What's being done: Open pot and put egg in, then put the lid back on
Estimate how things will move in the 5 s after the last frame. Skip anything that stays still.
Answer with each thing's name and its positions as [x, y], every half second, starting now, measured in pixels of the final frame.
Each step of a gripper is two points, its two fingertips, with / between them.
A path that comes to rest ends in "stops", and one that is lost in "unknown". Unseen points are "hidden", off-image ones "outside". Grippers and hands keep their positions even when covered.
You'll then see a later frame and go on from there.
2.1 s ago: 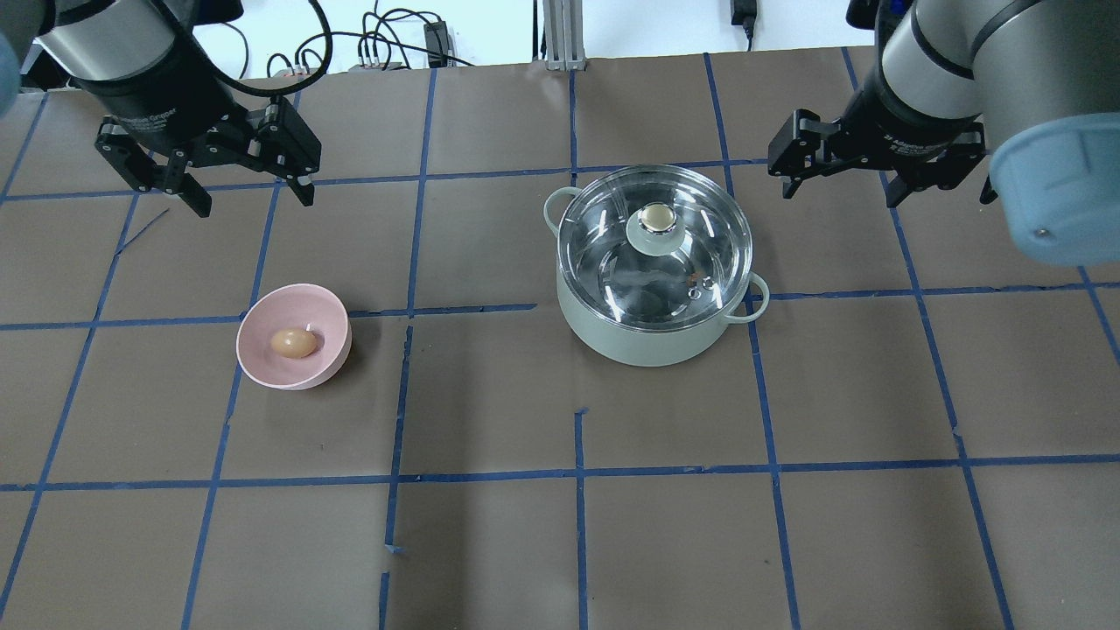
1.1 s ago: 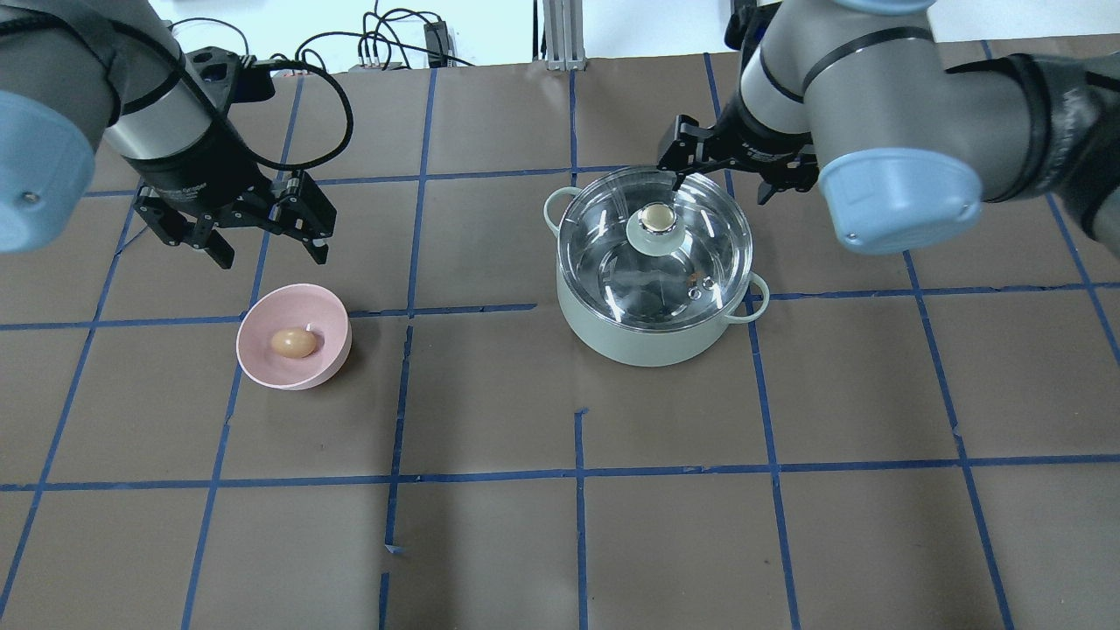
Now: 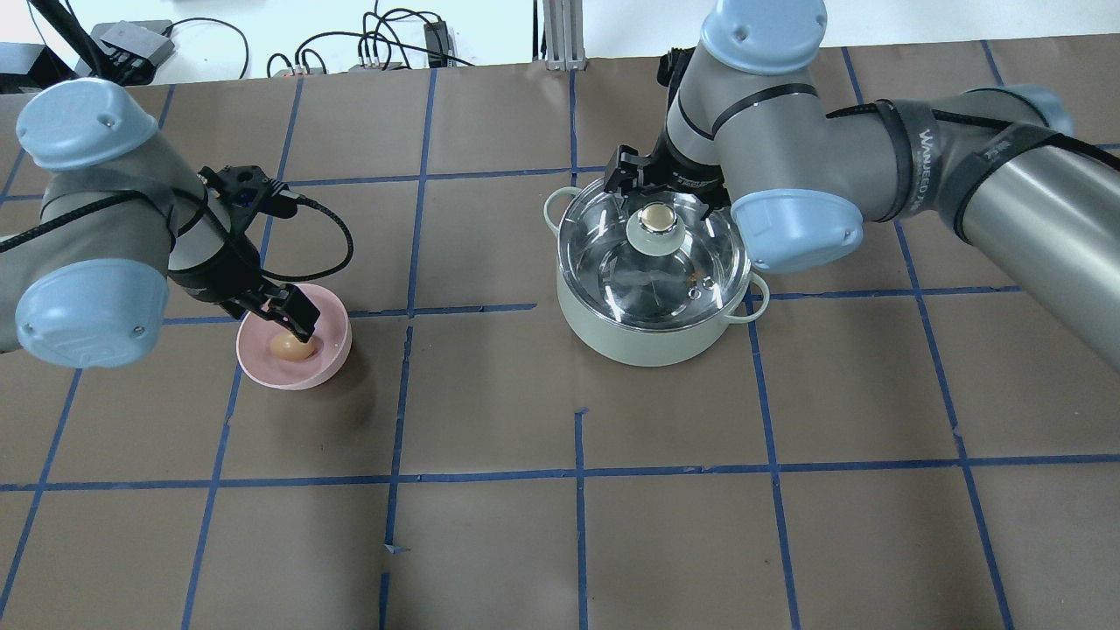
glass pot lid: [655, 247] [655, 247] [656, 248] [658, 248] [661, 244] [708, 223] [766, 199] [823, 175] [824, 194] stops
robot's left gripper: [246, 313]/[307, 333] [248, 320]/[300, 344] [254, 319]/[298, 351] [266, 319]/[302, 358] [275, 325]/[300, 370] [281, 321]/[300, 370] [286, 328]/[299, 379] [288, 329]/[299, 381] [292, 321]/[301, 373] [302, 322]/[309, 374] [304, 315]/[305, 369]
robot's right gripper: [628, 205]/[701, 216] [633, 212]/[702, 221] [642, 222]/[693, 229] [644, 220]/[689, 226] [647, 218]/[686, 223] [656, 178]/[697, 183] [731, 132]/[776, 138] [809, 138]/[860, 145] [808, 156]/[857, 163] stops

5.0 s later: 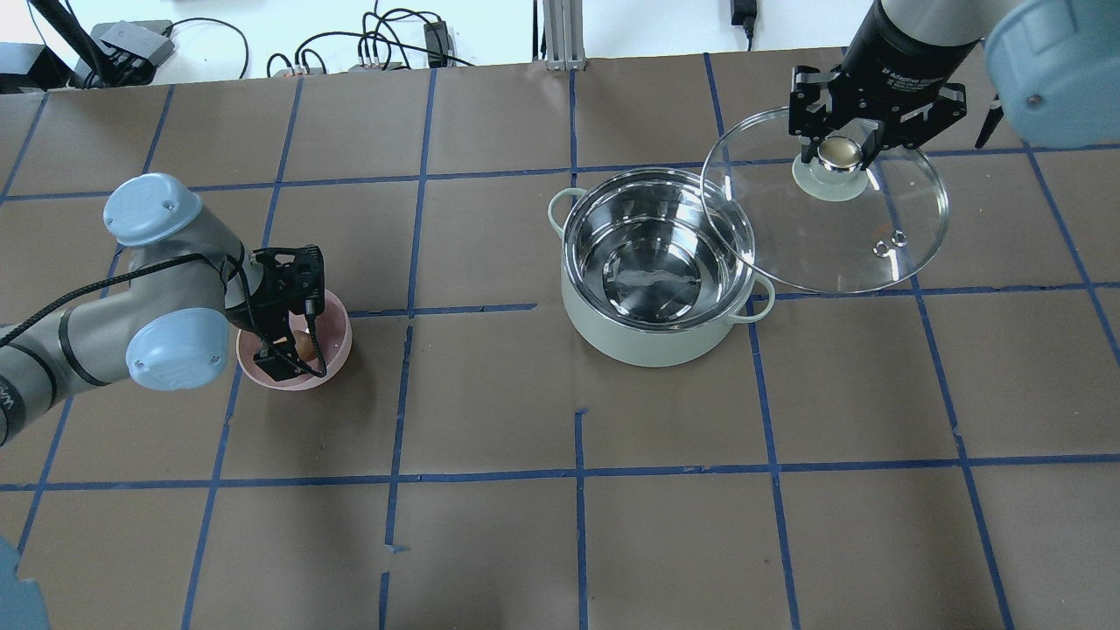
brown egg: [299, 345] [299, 345] [299, 345] [299, 344] [300, 342] [301, 341] [301, 341] [300, 336] [295, 322] [291, 303] [345, 262]
robot's left gripper: [304, 315]/[305, 369] [305, 313]/[304, 368] [304, 315]/[303, 370] [302, 319]/[304, 372] [301, 328]/[303, 366] [303, 334]/[305, 364] [304, 336]/[305, 364] [300, 330]/[302, 358] [293, 326]/[295, 355] [289, 300]/[300, 327] [349, 242]/[371, 264]

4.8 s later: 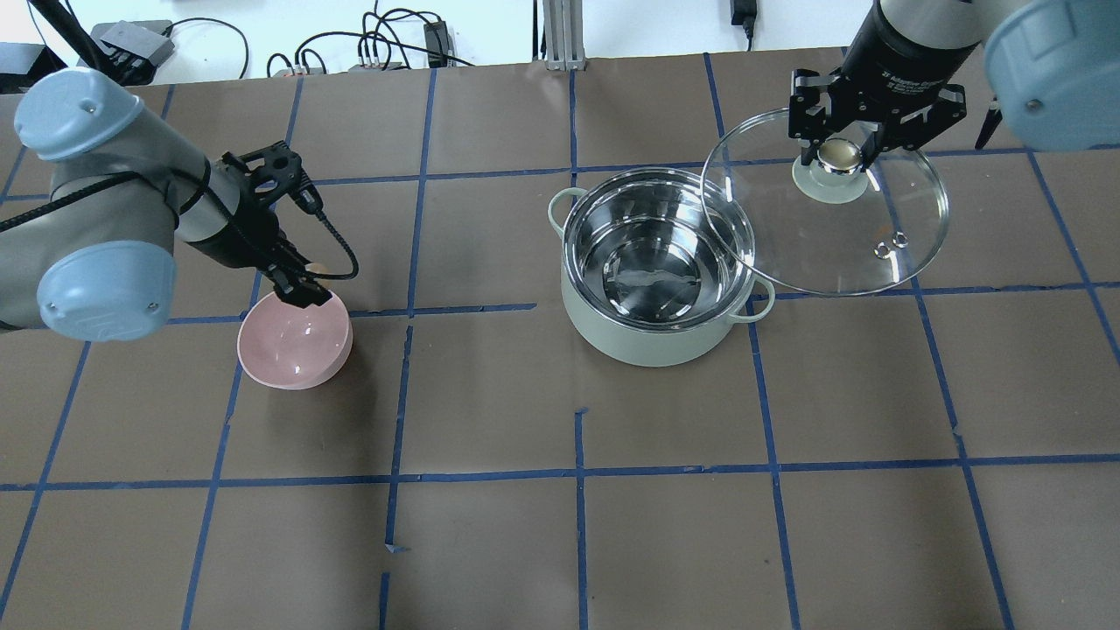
glass pot lid: [826, 200] [822, 196] [821, 196] [819, 198] [820, 199] [818, 201] [770, 206] [682, 216] [652, 231] stops
brown egg: [310, 277] [391, 248] [522, 222] [570, 226] [611, 245] [652, 271] [683, 295] [696, 304] stops
robot's left gripper: [309, 274]/[324, 299] [404, 224]/[432, 241] [513, 211]/[548, 216] [565, 221]/[599, 223] [567, 228]/[617, 226] [507, 193]/[577, 182] [345, 201]/[424, 178] [241, 228]/[334, 211] [232, 237]/[329, 223] [216, 223]/[312, 213] [203, 228]/[299, 220]
robot's right gripper: [809, 161]/[858, 167] [806, 157]/[855, 163] [804, 159]/[854, 164] [803, 162]/[853, 167] [803, 162]/[853, 168] [805, 161]/[855, 166] [765, 173]/[812, 179] [656, 183]/[697, 191] [630, 200]/[670, 208] [633, 204]/[672, 212] [638, 206]/[677, 212]

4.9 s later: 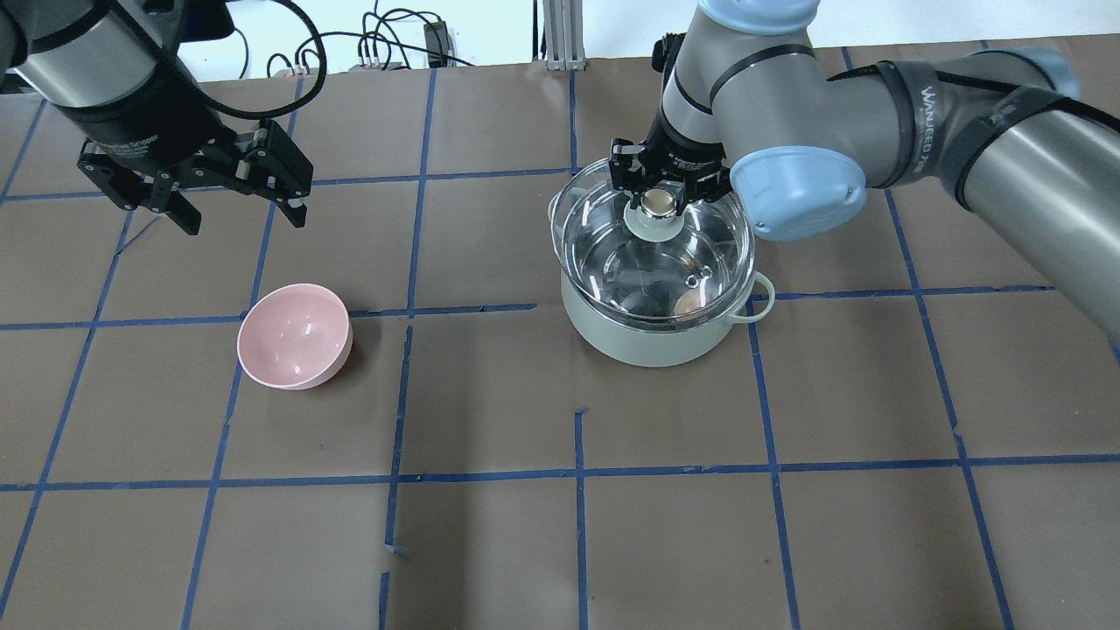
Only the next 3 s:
robot's right gripper: [637, 205]/[676, 212] [645, 210]/[684, 217] [649, 209]/[688, 216] [647, 207]/[697, 215] [670, 158]/[745, 174] [767, 150]/[854, 166] [772, 172]/[864, 188]

